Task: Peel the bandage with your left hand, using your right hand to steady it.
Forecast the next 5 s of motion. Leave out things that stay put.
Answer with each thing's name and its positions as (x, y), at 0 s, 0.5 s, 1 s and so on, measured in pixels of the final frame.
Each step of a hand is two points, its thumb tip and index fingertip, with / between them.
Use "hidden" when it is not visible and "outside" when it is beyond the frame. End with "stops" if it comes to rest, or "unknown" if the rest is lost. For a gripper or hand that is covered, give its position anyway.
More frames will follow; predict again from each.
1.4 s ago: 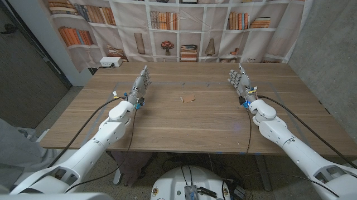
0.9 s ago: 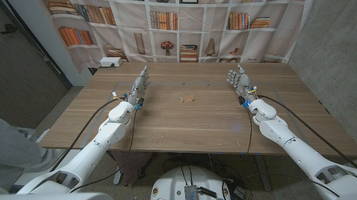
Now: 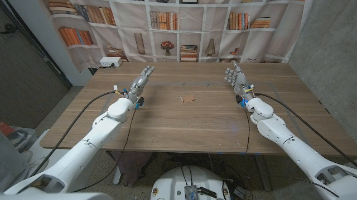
left robot hand: (153, 67)/(149, 66) (160, 66)/(153, 62) (167, 65)/(157, 57) (173, 66)/(161, 54) (176, 68)/(168, 52) (179, 71)/(176, 51) (182, 78)/(187, 56) (184, 83)/(194, 62) (184, 84)/(196, 65) (182, 85)/(196, 68) (181, 87)/(196, 71)

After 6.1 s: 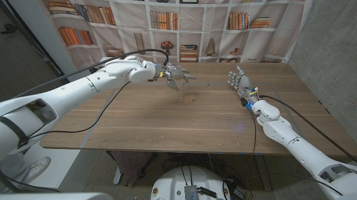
left robot hand: (178, 91)/(196, 78) (177, 91)/(196, 82) (176, 92)/(195, 84) (176, 93)/(195, 85) (175, 93)/(194, 86) (175, 94)/(194, 88) (174, 96)/(192, 88) (174, 96)/(192, 89) (176, 98)/(194, 90) stops

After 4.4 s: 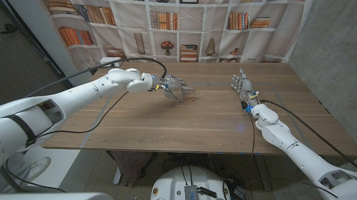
left robot hand: (177, 99)/(195, 91) (177, 100)/(195, 92) (177, 100)/(195, 93) (177, 101)/(195, 93) (178, 101)/(196, 94) (178, 101)/(196, 95) (178, 102)/(195, 96) (178, 102)/(196, 96) stops

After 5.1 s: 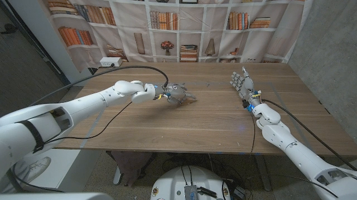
small tan adhesive bandage: (187, 101) (187, 102) (187, 99) (188, 97) (189, 94) (191, 90) (194, 86) (196, 81) (197, 77) (199, 72) (198, 67)
left robot hand: (180, 103)/(196, 99) (180, 103)/(195, 100) (182, 101)/(196, 97) (183, 98)/(196, 94) (185, 96)/(197, 90) (188, 92)/(199, 83) (192, 88)/(200, 76) (194, 84)/(200, 70) (196, 80)/(198, 65) (197, 76)/(196, 60) (197, 71)/(195, 56)

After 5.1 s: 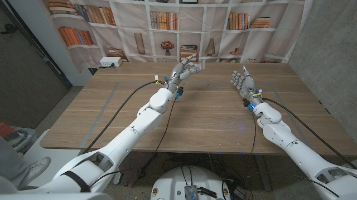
small tan adhesive bandage: (198, 66) (197, 64) (199, 63) (200, 62) (202, 59) (204, 56) (207, 53) (212, 52) (215, 52) (217, 51) (220, 51)
left robot hand: (197, 70)/(195, 55) (198, 68)/(193, 54) (199, 67)/(193, 54) (200, 65)/(195, 53) (202, 62)/(197, 51) (203, 59)/(198, 48) (205, 56)/(201, 46) (209, 55)/(207, 44) (213, 55)/(211, 43) (215, 55)/(213, 43) (218, 54)/(216, 42)
right robot hand: (244, 66)/(234, 71) (244, 66)/(234, 71) (243, 66)/(234, 71) (243, 65)/(234, 71) (243, 65)/(236, 70) (244, 64)/(237, 70) (244, 63)/(239, 68) (243, 61)/(242, 64) (243, 56)/(246, 58) (242, 55)/(247, 53) (242, 53)/(249, 48)

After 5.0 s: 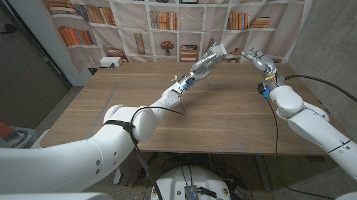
small tan adhesive bandage: (220, 51) (222, 52) (224, 52) (225, 52) (225, 52) (225, 53) (225, 53) (226, 53) (226, 54) (228, 54) (232, 54)
left robot hand: (218, 54)/(216, 42) (220, 54)/(219, 43) (221, 55)/(221, 44) (222, 55)/(222, 45) (222, 56)/(222, 45) (222, 56)/(222, 45) (223, 56)/(223, 46) (223, 57)/(224, 47) (224, 57)/(225, 48) (226, 58)/(226, 49) (230, 58)/(231, 48)
right robot hand: (242, 53)/(249, 48) (241, 52)/(251, 45) (238, 51)/(250, 42) (236, 50)/(249, 41) (234, 51)/(247, 41) (231, 53)/(245, 41) (229, 53)/(242, 41) (227, 53)/(240, 40) (226, 53)/(237, 40) (225, 53)/(235, 41) (228, 53)/(235, 42)

